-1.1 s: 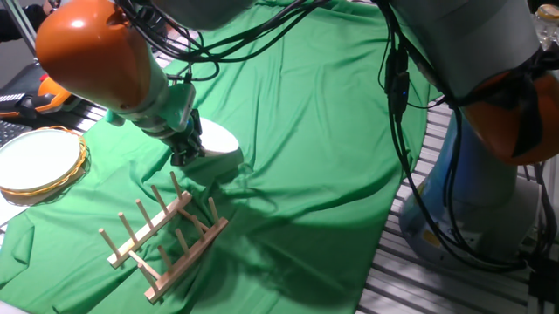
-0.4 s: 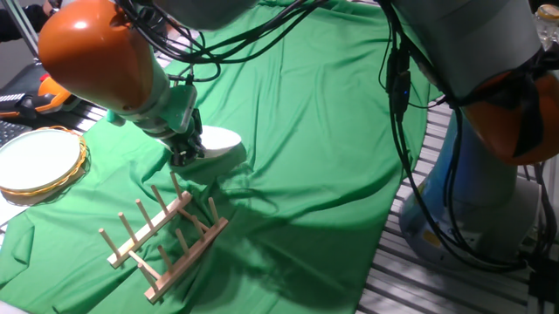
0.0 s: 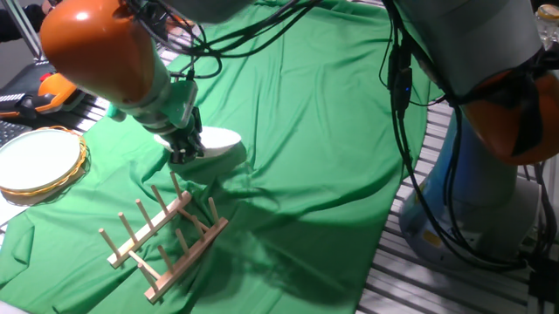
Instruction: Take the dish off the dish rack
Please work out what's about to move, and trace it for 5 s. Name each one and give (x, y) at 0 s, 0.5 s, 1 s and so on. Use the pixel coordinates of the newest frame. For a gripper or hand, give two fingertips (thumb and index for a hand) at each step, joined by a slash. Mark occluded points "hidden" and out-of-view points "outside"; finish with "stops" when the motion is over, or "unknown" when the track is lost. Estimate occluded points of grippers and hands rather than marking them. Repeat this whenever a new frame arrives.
human hand: outside outside outside outside outside outside outside outside (76, 204)/(91, 211) (88, 236)/(100, 242) outside
gripper: (198, 152)/(199, 149) (198, 159)/(198, 158) (197, 163)/(199, 158) (195, 166)/(200, 155) (191, 152)/(195, 142) (187, 135)/(187, 135) (185, 133)/(185, 133) (188, 129)/(188, 129) (174, 131)/(174, 131) (171, 133)/(171, 133) (167, 133)/(167, 133)

